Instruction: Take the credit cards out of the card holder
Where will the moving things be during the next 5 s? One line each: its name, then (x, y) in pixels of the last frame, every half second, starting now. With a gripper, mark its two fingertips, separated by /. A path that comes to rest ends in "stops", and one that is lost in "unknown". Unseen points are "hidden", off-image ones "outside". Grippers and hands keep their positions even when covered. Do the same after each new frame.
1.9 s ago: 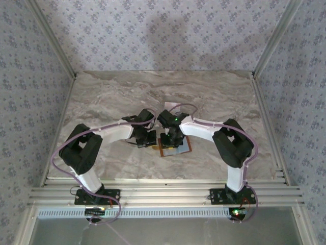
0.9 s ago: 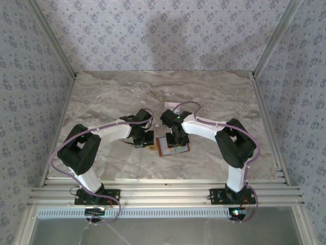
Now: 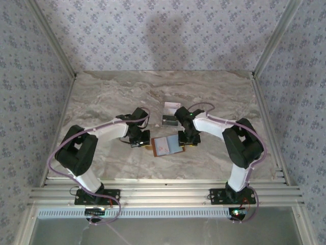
robot's left gripper: (147, 145)/(147, 145) (144, 139)/(147, 138) (153, 141)/(156, 140) (153, 145)/(155, 145) (154, 145)/(155, 145) (153, 145)/(155, 145) (152, 145)/(154, 145) (152, 145)/(154, 145) (154, 145)/(156, 144) stops
robot's right gripper: (183, 146)/(190, 145) (179, 148)/(183, 148) (180, 145)/(184, 145) (168, 141)/(171, 141) (161, 142)/(164, 143) (163, 143)/(165, 143) (165, 143)/(168, 144) (164, 140)/(168, 141) (166, 142)/(169, 143) (165, 143)/(168, 144) (164, 144)/(166, 144)

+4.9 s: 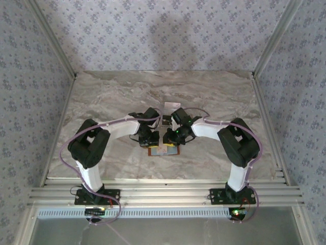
pale pink credit card: (162, 146) (162, 146) (167, 145) (171, 140) (178, 129) (184, 120) (182, 111) (177, 105) (173, 104) stops
robot's left gripper: (155, 146)/(156, 146) (155, 146)/(156, 146) (154, 146)/(156, 146) (153, 145)/(154, 145) (150, 143)/(152, 143) (142, 145)/(143, 145) (139, 145)/(141, 144) stops
robot's right gripper: (164, 144)/(167, 144) (165, 144)/(166, 144) (169, 142)/(170, 142) (174, 139)/(174, 139) (178, 126)/(178, 125) (184, 118)/(184, 118) (182, 109)/(182, 109) (178, 102)/(178, 102) (173, 102)/(173, 102) (173, 104)/(173, 103) (172, 103)/(173, 98)

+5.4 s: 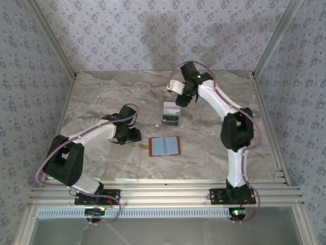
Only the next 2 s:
robot's left gripper: (129, 141)/(138, 139) (100, 126)/(117, 123) (86, 132)/(103, 127) (94, 121)/(111, 119) (95, 118)/(112, 117)
robot's right gripper: (179, 103)/(183, 93) (200, 117)/(214, 107) (211, 119)/(228, 116) (215, 119)/(232, 119) (216, 118)/(233, 118)

